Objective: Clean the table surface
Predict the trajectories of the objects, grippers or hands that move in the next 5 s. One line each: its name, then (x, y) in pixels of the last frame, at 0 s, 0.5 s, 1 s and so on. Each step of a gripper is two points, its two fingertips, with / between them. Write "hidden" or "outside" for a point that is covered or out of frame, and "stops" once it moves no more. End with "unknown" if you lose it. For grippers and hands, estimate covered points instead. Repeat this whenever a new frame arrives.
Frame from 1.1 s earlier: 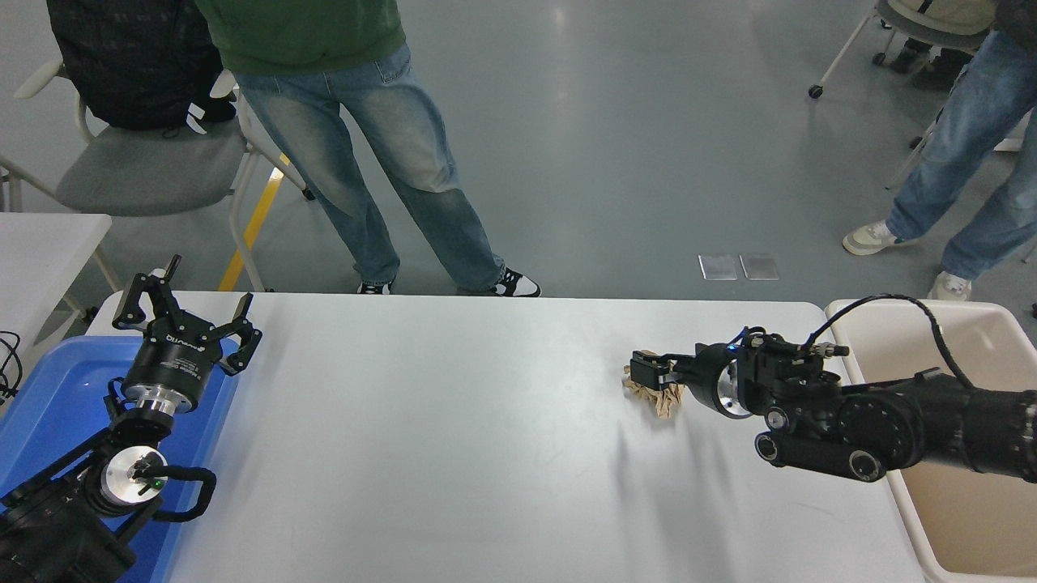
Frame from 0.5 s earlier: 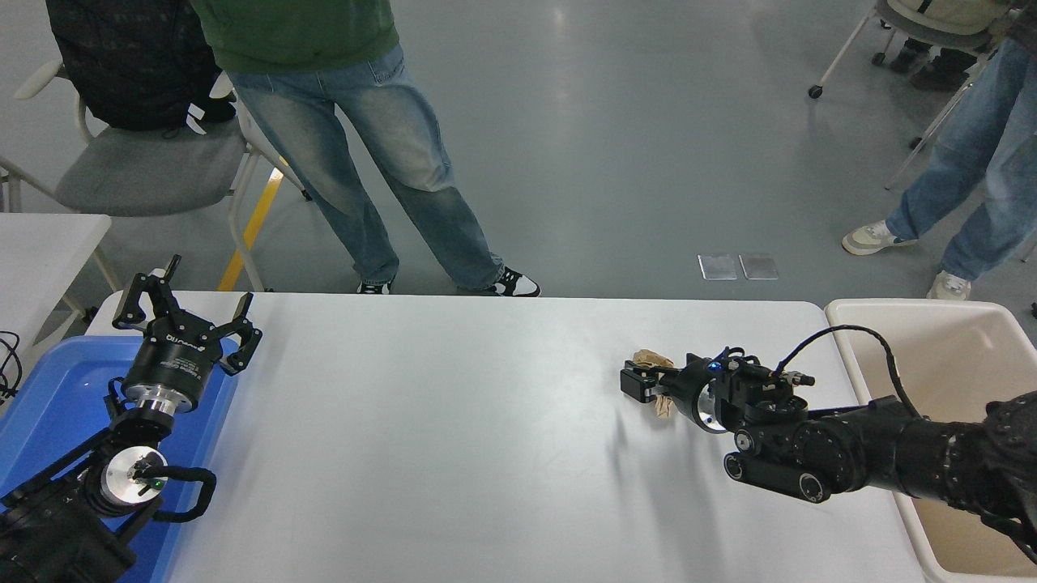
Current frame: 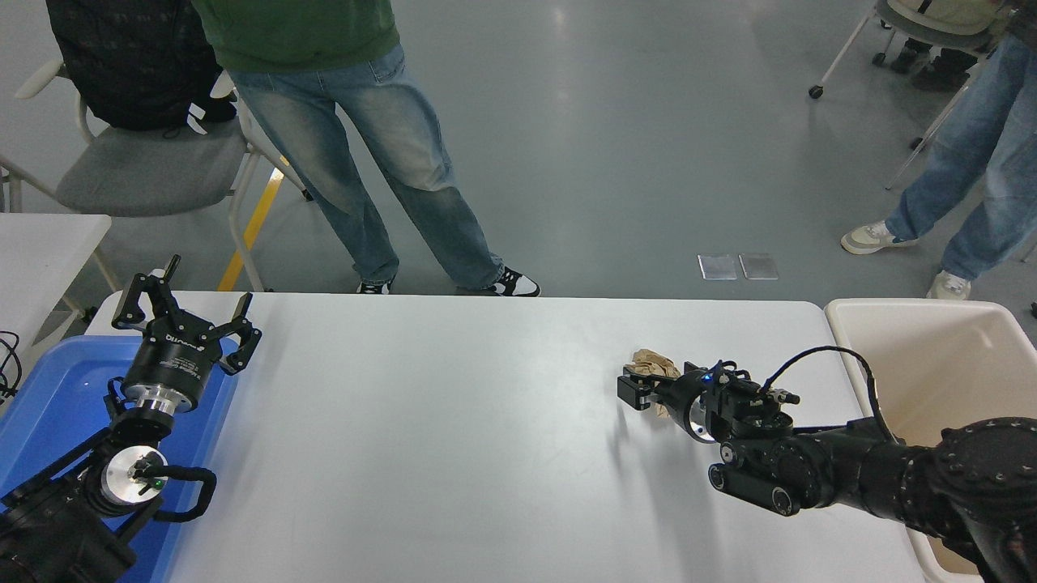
crumpled brown paper: (653, 384) (653, 382) (658, 379) (664, 377) (658, 374) (648, 354) (712, 322) (859, 264) (1006, 268) hidden hidden
robot's right gripper: (619, 373)/(674, 367) (627, 375)/(682, 372) (632, 371)/(685, 368) (656, 373)/(656, 373) (651, 372)/(651, 372) (636, 353)/(636, 353) (692, 327)/(692, 327) (845, 260)/(845, 260) (1014, 249)/(1014, 249) outside outside

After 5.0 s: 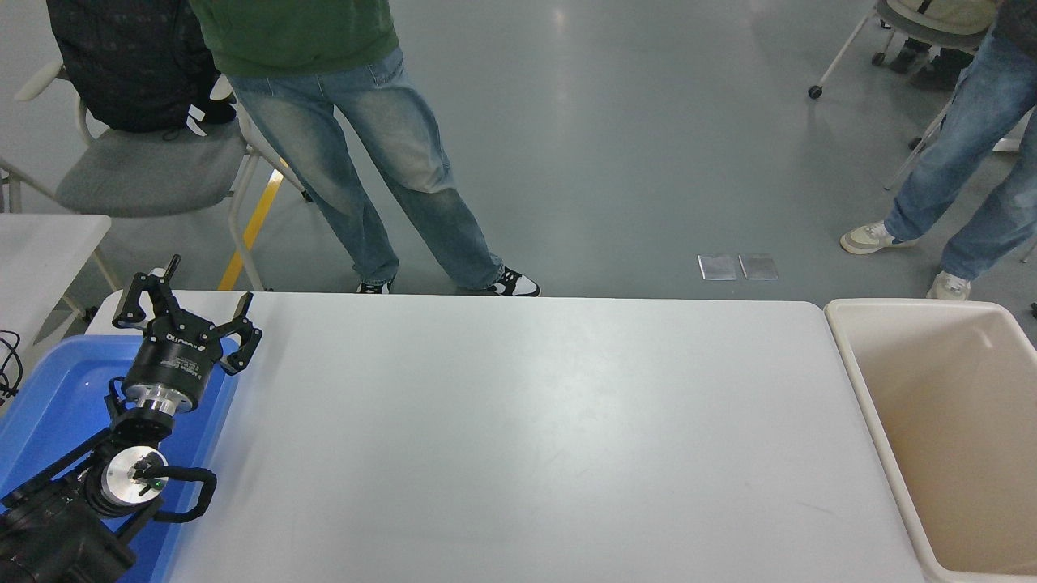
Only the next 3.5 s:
robot's right gripper: outside (1019, 426)/(1019, 426) (998, 407)/outside (1004, 403)/outside (1021, 401)/outside (971, 366)/(982, 427) (940, 310)/(895, 361) (909, 277)/(846, 318)

